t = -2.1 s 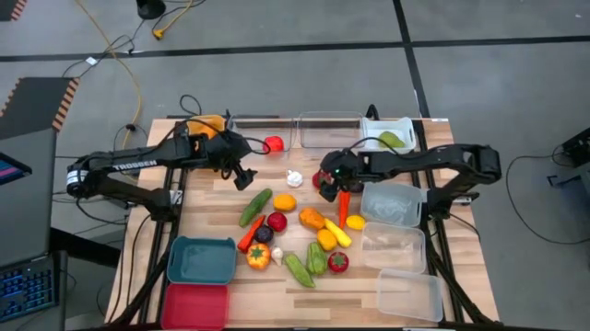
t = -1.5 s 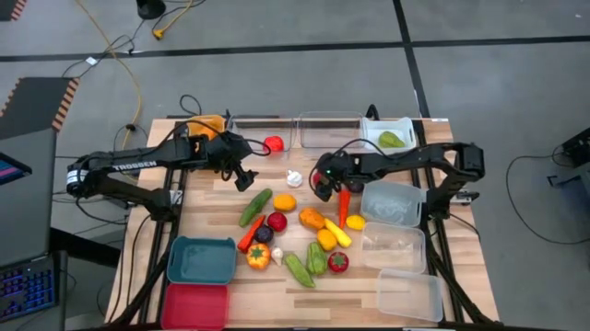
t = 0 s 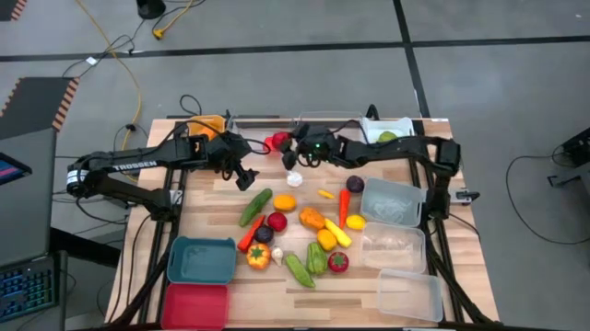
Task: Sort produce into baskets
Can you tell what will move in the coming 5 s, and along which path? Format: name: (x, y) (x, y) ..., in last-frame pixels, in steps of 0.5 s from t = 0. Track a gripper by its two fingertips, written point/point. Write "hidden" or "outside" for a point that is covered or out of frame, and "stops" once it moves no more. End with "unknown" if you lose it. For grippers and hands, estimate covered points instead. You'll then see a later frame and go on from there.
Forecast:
dark green cucumber: (255, 207) (255, 207) (255, 207) (255, 207) (255, 207) (255, 207) (254, 207) (253, 205) (255, 202) (267, 187) (293, 155)
robot's left gripper: (247, 153)/(258, 172) (247, 153)/(258, 172) (247, 153)/(259, 172) (247, 167)/(257, 186) (252, 183)/(261, 203) (256, 189)/(264, 208) (259, 193)/(264, 204) (260, 195)/(263, 202) (262, 194)/(265, 202) (276, 184)/(278, 192) (306, 144)/(309, 153)
robot's right gripper: (276, 145)/(286, 134) (275, 136)/(285, 127) (273, 138)/(286, 125) (276, 131)/(289, 116) (299, 139)/(310, 117) (321, 148)/(330, 125) (319, 170)/(325, 147) (320, 185)/(327, 163) (318, 193)/(325, 171) stops

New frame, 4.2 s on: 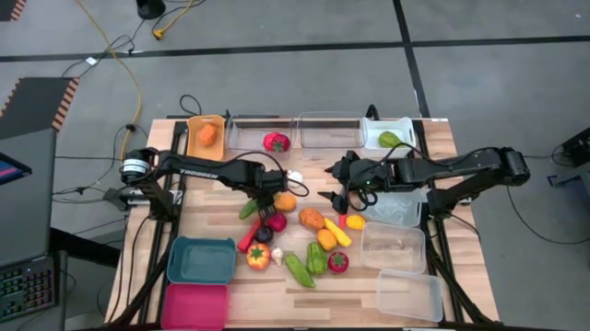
dark green cucumber: (255, 201) (275, 178) (307, 138) (319, 118) (322, 120) (323, 125) (324, 130) stops
robot's left gripper: (266, 191)/(269, 199) (286, 169)/(288, 178) (312, 128)/(315, 137) (319, 109)/(323, 116) (322, 115)/(326, 122) (318, 110)/(327, 121) (293, 113)/(301, 127) (255, 137)/(261, 153) (251, 175)/(255, 190) (253, 185)/(256, 200) (253, 187)/(256, 202)
robot's right gripper: (318, 192)/(325, 171) (318, 192)/(325, 171) (318, 193)/(325, 171) (317, 193)/(324, 171) (318, 193)/(324, 171) (318, 193)/(324, 171) (318, 193)/(325, 171) (315, 195)/(321, 175) (315, 226)/(317, 204) (297, 260)/(300, 237) (288, 268)/(293, 246)

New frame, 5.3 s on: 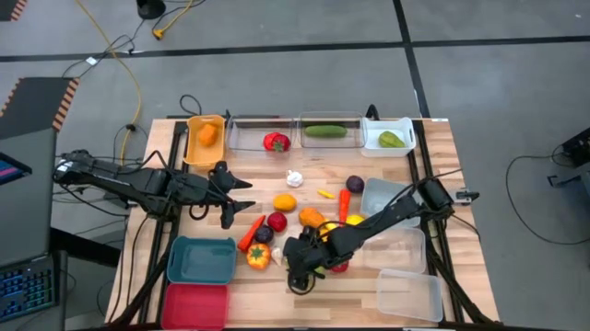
light green cucumber: (299, 270) (301, 270) (303, 270) (305, 270) (307, 261) (313, 218) (319, 160) (321, 139) (319, 143) stops
robot's right gripper: (287, 271)/(293, 250) (288, 272)/(294, 254) (290, 271)/(296, 253) (293, 270)/(297, 255) (291, 265)/(293, 253) (288, 205)/(291, 193) (302, 138)/(308, 127) (315, 116)/(323, 107) stops

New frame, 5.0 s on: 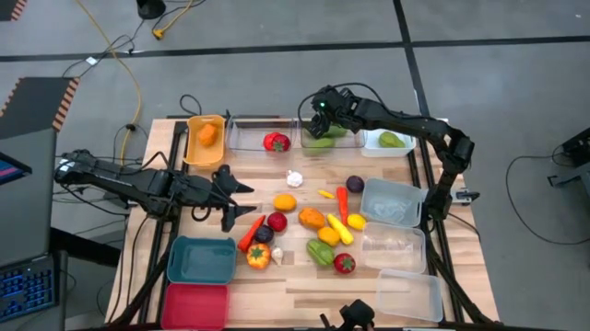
round dark red fruit: (277, 222) (277, 222) (277, 222) (277, 222) (277, 222) (277, 222) (277, 222) (277, 222) (277, 222) (277, 222) (277, 198)
robot's left gripper: (254, 191)/(257, 207) (253, 183)/(258, 206) (255, 185)/(261, 205) (258, 183)/(264, 200) (264, 189)/(277, 208) (268, 197)/(283, 216) (269, 205)/(284, 223) (272, 210)/(287, 228) (272, 210)/(287, 228) (273, 212)/(285, 227) (276, 208)/(283, 222)
robot's right gripper: (316, 115)/(326, 105) (317, 112)/(328, 102) (323, 121)/(333, 110) (328, 152)/(336, 140) (319, 175)/(325, 161) (319, 193)/(323, 177) (320, 205)/(323, 189) (322, 213)/(324, 196) stops

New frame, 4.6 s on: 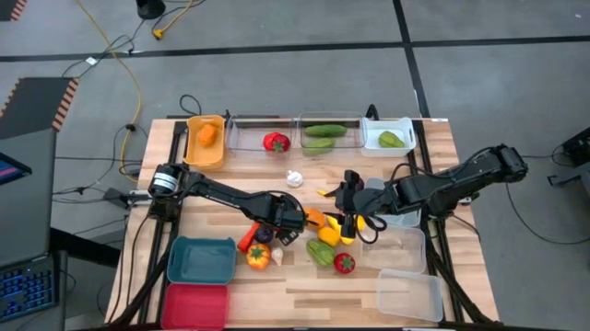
round dark red fruit: (277, 222) (278, 192) (279, 163) (273, 139) (261, 127) hidden hidden hidden (243, 132) stops
robot's left gripper: (274, 213)/(284, 226) (277, 201)/(283, 215) (268, 146)/(273, 162) (260, 122)/(269, 135) (255, 119)/(266, 131) (254, 119)/(268, 134) (258, 116)/(270, 134) (266, 134)/(276, 157) (267, 160)/(276, 183) (272, 191)/(280, 213) (276, 197)/(284, 219)
robot's right gripper: (323, 212)/(325, 196) (323, 213)/(325, 196) (323, 213)/(325, 196) (323, 213)/(325, 196) (323, 213)/(325, 196) (323, 213)/(326, 197) (326, 229)/(326, 213) (328, 234)/(327, 218) (328, 236)/(327, 220) (341, 262)/(336, 246) (351, 276)/(343, 260)

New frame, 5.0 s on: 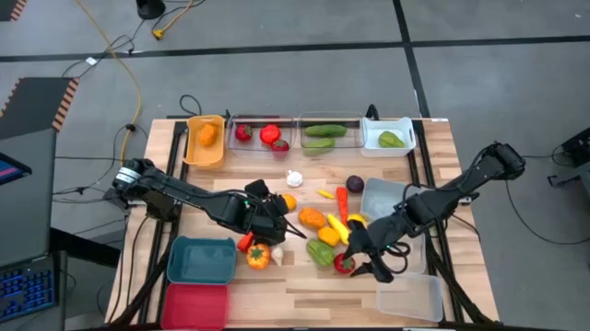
robot's left gripper: (276, 197)/(284, 219) (276, 197)/(285, 219) (276, 197)/(285, 219) (276, 197)/(285, 219) (277, 200)/(285, 222) (274, 227)/(278, 250) stops
robot's right gripper: (351, 276)/(343, 260) (350, 276)/(343, 260) (351, 278)/(343, 262) (349, 276)/(342, 260) (349, 277)/(343, 261) (346, 249)/(345, 232) (345, 246)/(343, 229) (343, 246)/(340, 228) (343, 246)/(340, 228) (344, 250)/(341, 229) (340, 239)/(339, 217)

